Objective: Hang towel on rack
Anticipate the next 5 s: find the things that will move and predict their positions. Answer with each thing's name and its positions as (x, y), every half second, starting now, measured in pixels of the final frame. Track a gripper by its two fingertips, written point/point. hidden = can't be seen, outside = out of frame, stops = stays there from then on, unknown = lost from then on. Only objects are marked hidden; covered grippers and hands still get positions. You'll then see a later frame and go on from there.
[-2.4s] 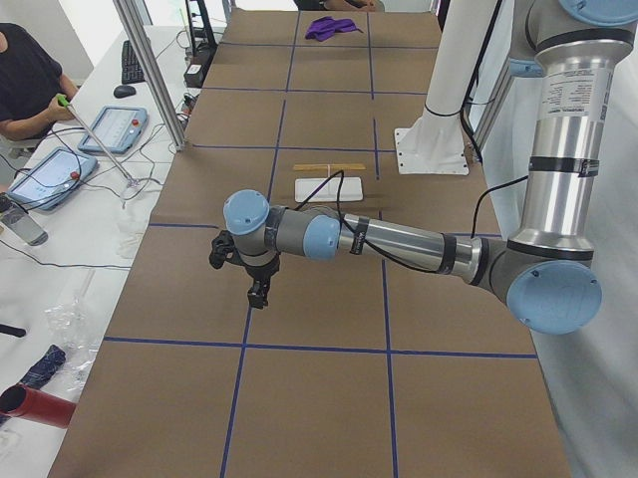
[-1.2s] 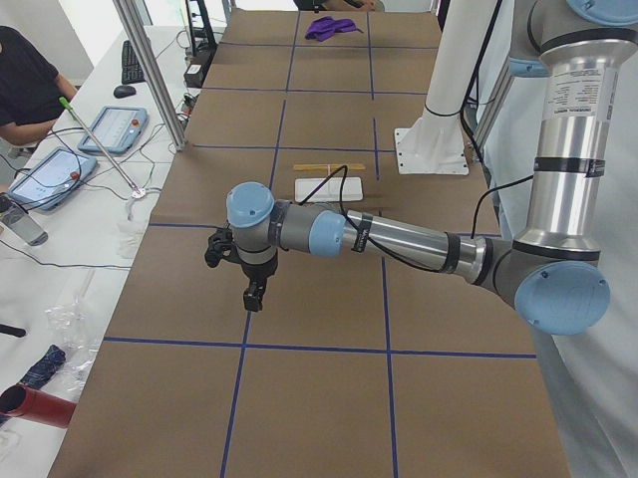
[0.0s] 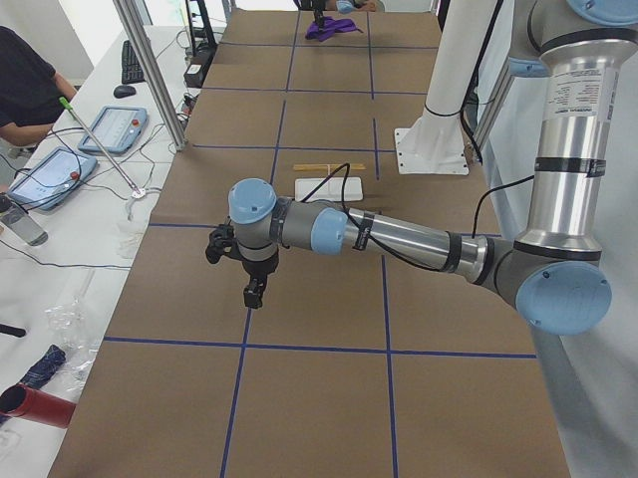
purple towel: (330, 28) (330, 28) (330, 28) (328, 29) (322, 35) (309, 49) (301, 63) (306, 78) (319, 94) (324, 103) (324, 106)
robot's left gripper: (258, 304)/(270, 272) (258, 304)/(270, 272) (257, 301)/(270, 270) (258, 297)/(271, 266) (255, 294)/(269, 263) (250, 280)/(264, 249) (252, 246)/(259, 214) (261, 197)/(258, 167) (274, 159)/(266, 133) (301, 136)/(290, 113) (309, 118)/(297, 98)
robot's right gripper: (320, 32)/(317, 24) (316, 35)/(314, 28) (314, 35)/(312, 28) (313, 32)/(312, 31) (306, 30)/(306, 30) (301, 27)/(301, 27) (299, 32)/(299, 32) (301, 47)/(301, 47) (315, 64)/(315, 64) (321, 76)/(321, 76) (323, 80)/(323, 80)

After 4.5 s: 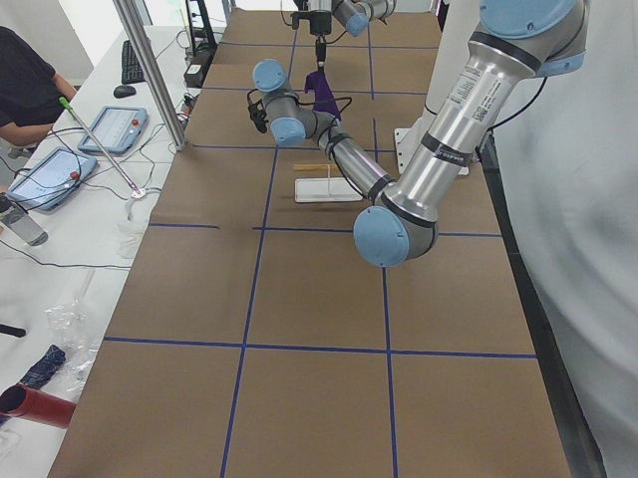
purple towel: (324, 103) (324, 106) (325, 109) (326, 109) (327, 108) (327, 108) (327, 108) hidden hidden (329, 168) (329, 173)
robot's left gripper: (300, 137)/(289, 114) (309, 120)/(297, 99) (309, 111)/(296, 90) (316, 107)/(304, 87) (319, 102)/(312, 90) (317, 95)/(316, 95) (316, 92)/(316, 92) (324, 103)/(323, 103) (328, 134)/(327, 134) (318, 171)/(317, 170) (318, 189)/(318, 188)
robot's right gripper: (320, 75)/(320, 75) (323, 80)/(322, 80) (325, 81)/(325, 81) (326, 81)/(326, 81) (326, 81)/(326, 81) (326, 81)/(326, 81) (326, 78)/(325, 79) (328, 66)/(325, 67) (324, 58)/(323, 57) (322, 56)/(320, 54) (321, 54)/(319, 52)

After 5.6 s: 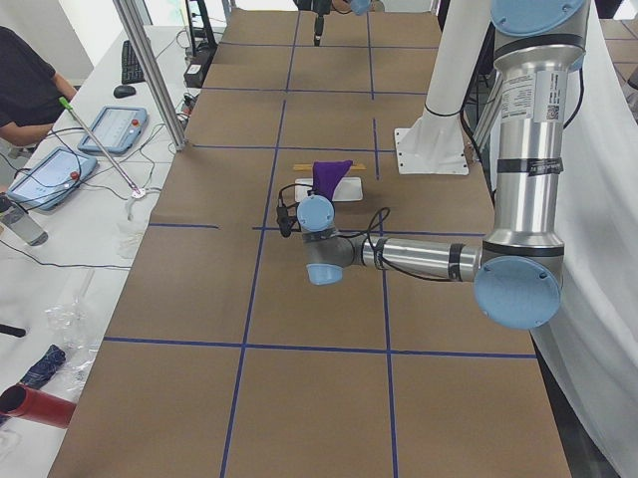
robot's left gripper: (318, 229)/(314, 204) (299, 254)/(300, 225) (270, 299)/(281, 270) (258, 335)/(273, 304) (275, 331)/(286, 296) (278, 331)/(289, 297) (275, 331)/(288, 297) (270, 328)/(285, 295) (267, 327)/(284, 295) (276, 329)/(293, 298) (282, 331)/(300, 300)
robot's right gripper: (316, 46)/(315, 42) (310, 32)/(309, 25) (310, 25)/(308, 17) (310, 18)/(309, 9) (312, 12)/(310, 3) (312, 12)/(311, 3) stops

